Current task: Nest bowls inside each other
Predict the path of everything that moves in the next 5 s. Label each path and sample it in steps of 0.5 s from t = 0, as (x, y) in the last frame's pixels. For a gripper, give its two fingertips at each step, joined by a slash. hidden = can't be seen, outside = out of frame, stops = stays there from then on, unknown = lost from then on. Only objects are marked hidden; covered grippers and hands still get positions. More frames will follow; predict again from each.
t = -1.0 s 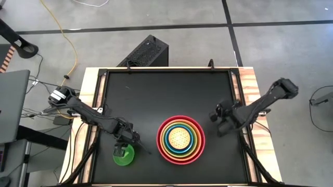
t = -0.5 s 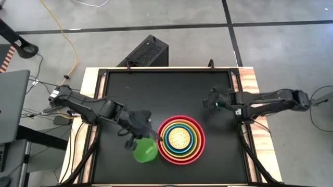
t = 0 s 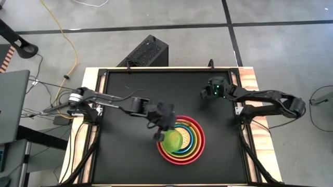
small green bowl: (172, 141) (177, 139) stops
left gripper: (170, 133)/(170, 131) (176, 130)/(176, 128) (177, 129)/(177, 127) (176, 130)/(177, 126) (175, 130)/(177, 125) (166, 118)/(168, 112) (153, 106)/(154, 101) (139, 105)/(139, 100) (133, 106)/(133, 103) (131, 109)/(131, 105) (130, 110)/(130, 107)
right gripper: (204, 99)/(204, 98) (204, 100)/(204, 98) (204, 100)/(204, 99) (204, 100)/(204, 99) (203, 100)/(204, 99) (197, 99)/(198, 97) (194, 99)/(194, 98) (196, 102)/(196, 101) (201, 101)/(201, 99) (206, 99)/(207, 98) (206, 100)/(207, 98)

